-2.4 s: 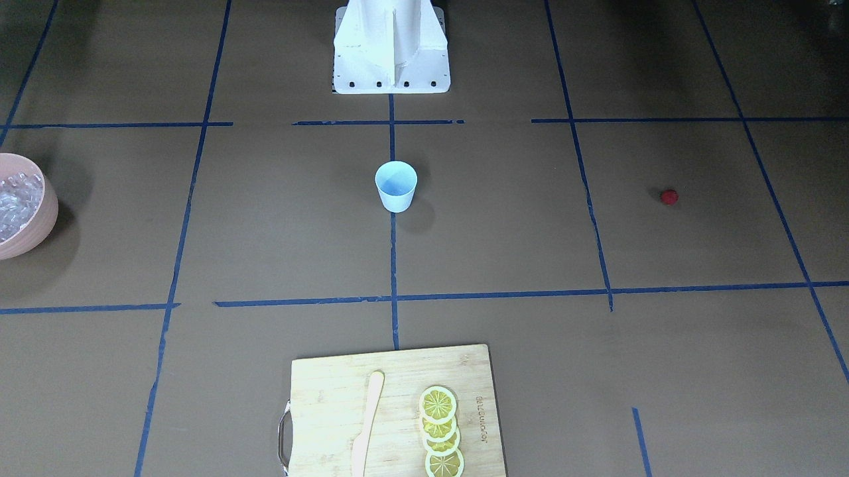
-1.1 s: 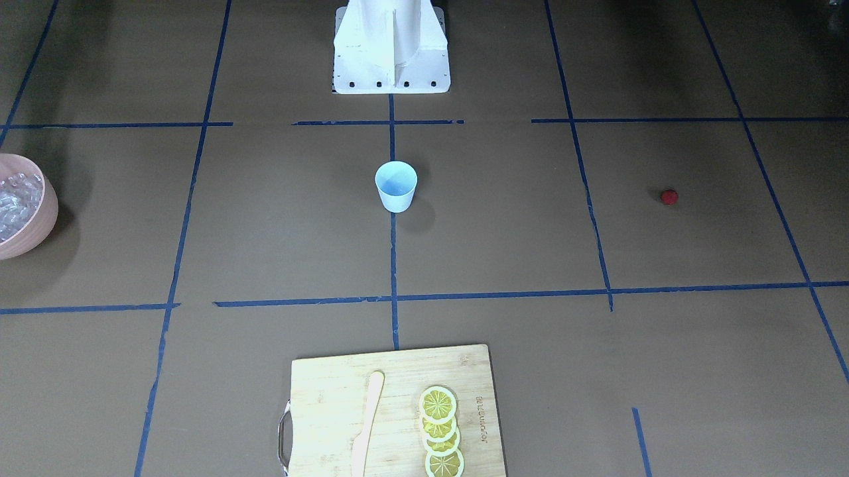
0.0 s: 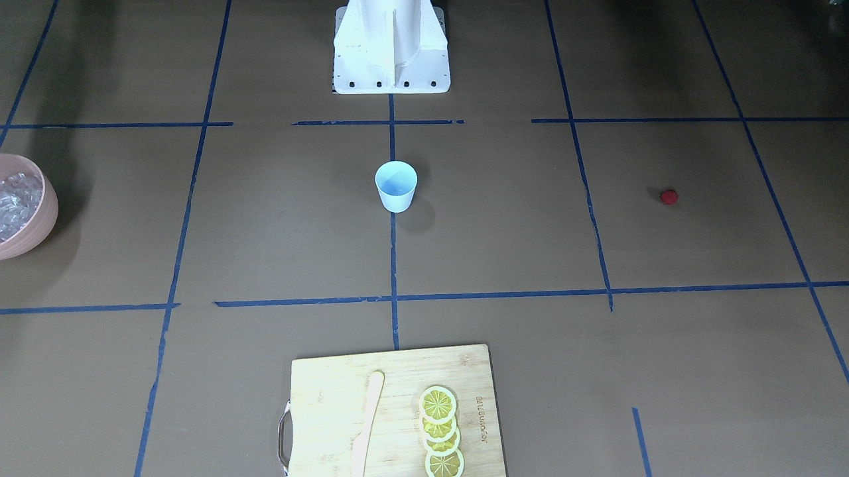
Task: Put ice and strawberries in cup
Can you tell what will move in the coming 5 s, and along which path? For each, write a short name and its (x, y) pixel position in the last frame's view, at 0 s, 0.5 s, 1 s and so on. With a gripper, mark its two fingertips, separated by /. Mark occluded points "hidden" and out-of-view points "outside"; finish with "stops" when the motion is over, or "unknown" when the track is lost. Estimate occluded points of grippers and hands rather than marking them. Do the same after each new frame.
clear ice cube: hidden hidden hidden hidden hidden hidden hidden (120, 223) (278, 191) (368, 174) hidden
robot's right gripper: outside outside outside outside outside outside (12, 233)/outside (130, 226)/(113, 230) (284, 196)/(268, 200) (384, 172)/(369, 174) (404, 175)/(390, 177)

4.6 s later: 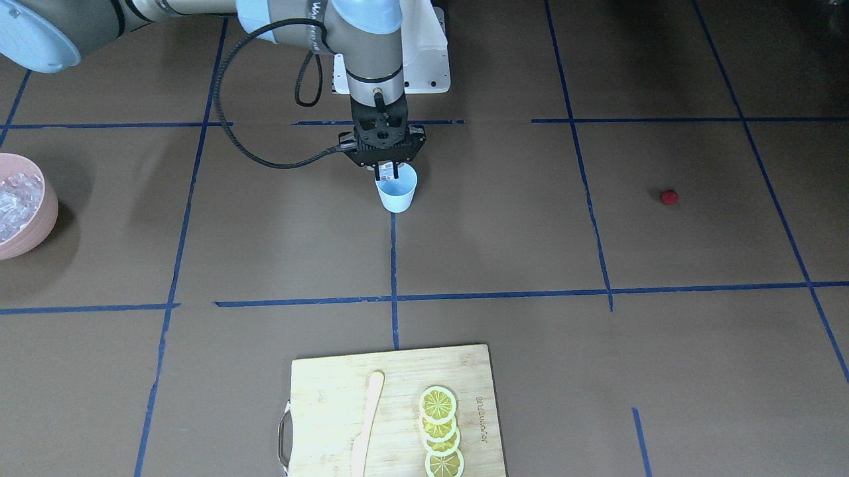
robot's right gripper: (395, 174)/(380, 176) (405, 175)/(391, 176) (419, 169)/(380, 172) (408, 180)/(359, 183) (287, 202)/(231, 211) (110, 218)/(47, 235) (9, 196)/outside outside (13, 196)/outside (25, 190)/outside (29, 192)/outside

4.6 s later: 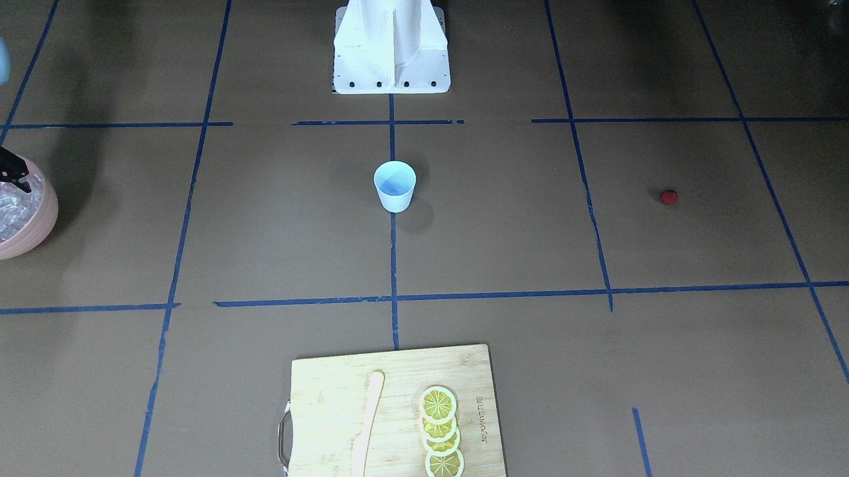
clear ice cube: (9, 203) (9, 203) (9, 203) hidden (76, 232) (175, 218) (295, 197) (335, 186) (363, 180) (390, 175) hidden
robot's right gripper: (27, 190)/outside (28, 193)/outside (19, 199)/(6, 205) (1, 209)/outside (55, 227)/(41, 231) (196, 222)/(184, 225) (302, 197)/(290, 199) (364, 167)/(352, 168) (393, 165)/(381, 166) (401, 168)/(384, 168) (416, 163)/(367, 164)

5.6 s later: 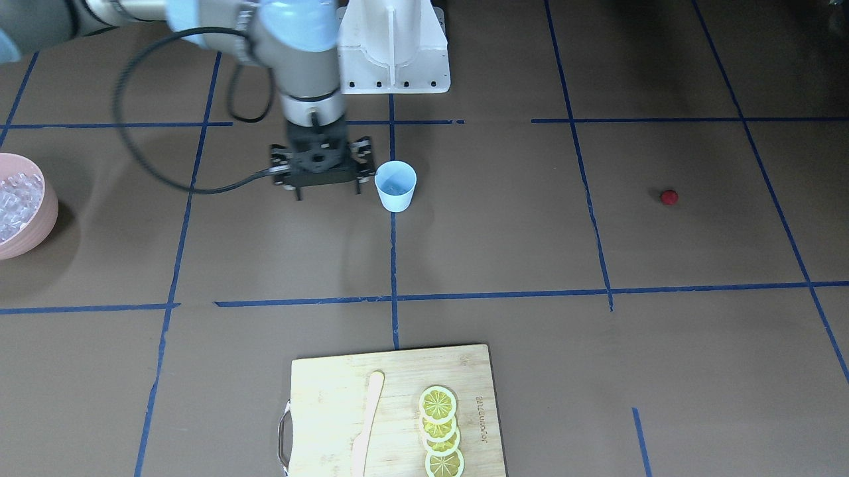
robot's right gripper: (356, 190)/(302, 196) (183, 200)/(121, 216) (9, 186)/outside outside outside (2, 180)/outside (4, 182)/outside (7, 184)/outside (5, 187)/outside outside (11, 196)/outside

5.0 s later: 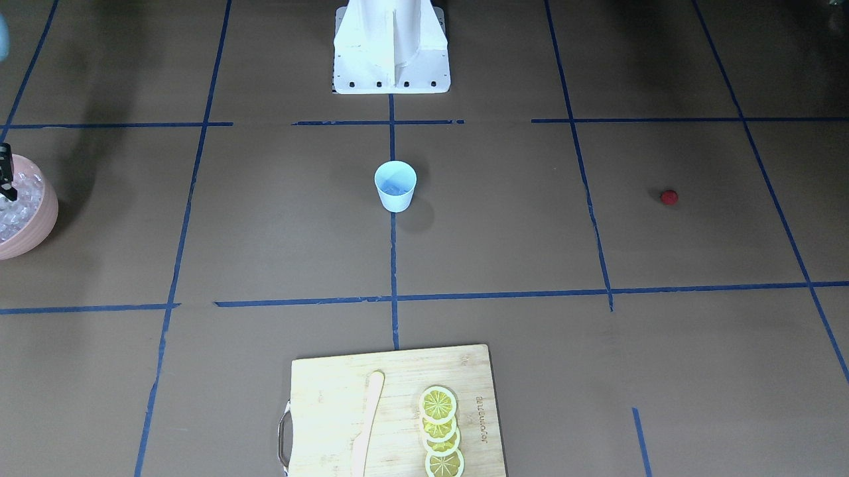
clear ice cube: (4, 201) (106, 199) (207, 196) (301, 191) (366, 176) (396, 179) (395, 189) hidden hidden hidden hidden
robot's left gripper: outside outside outside outside outside outside outside outside outside outside (812, 186)/(761, 167)
robot's right gripper: (13, 198)/outside (69, 219)/(53, 224) (188, 211)/(172, 215) (320, 189)/(305, 193) (396, 175)/(383, 178) (405, 166)/(392, 168) (419, 159)/(379, 165) (405, 178)/(352, 184) (288, 222)/(227, 233) (50, 242)/outside outside

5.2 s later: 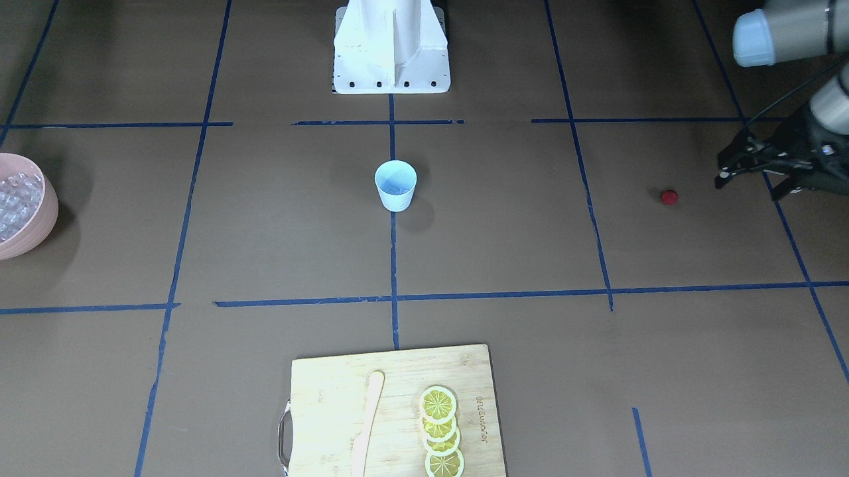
red strawberry: (669, 196) (669, 196) (669, 196) (669, 196) (669, 196) (669, 196) (664, 188) (654, 168) (623, 148) (544, 143) (464, 147)
robot's left gripper: (785, 193)/(733, 178) (732, 203)/(683, 197) (711, 211)/(666, 207) (701, 205)/(659, 203) (692, 201)/(651, 199) (681, 201)/(659, 200) (672, 199)/(659, 198) (660, 183)/(646, 182) (644, 149)/(629, 147) (574, 144)/(557, 142) (472, 151)/(455, 150)

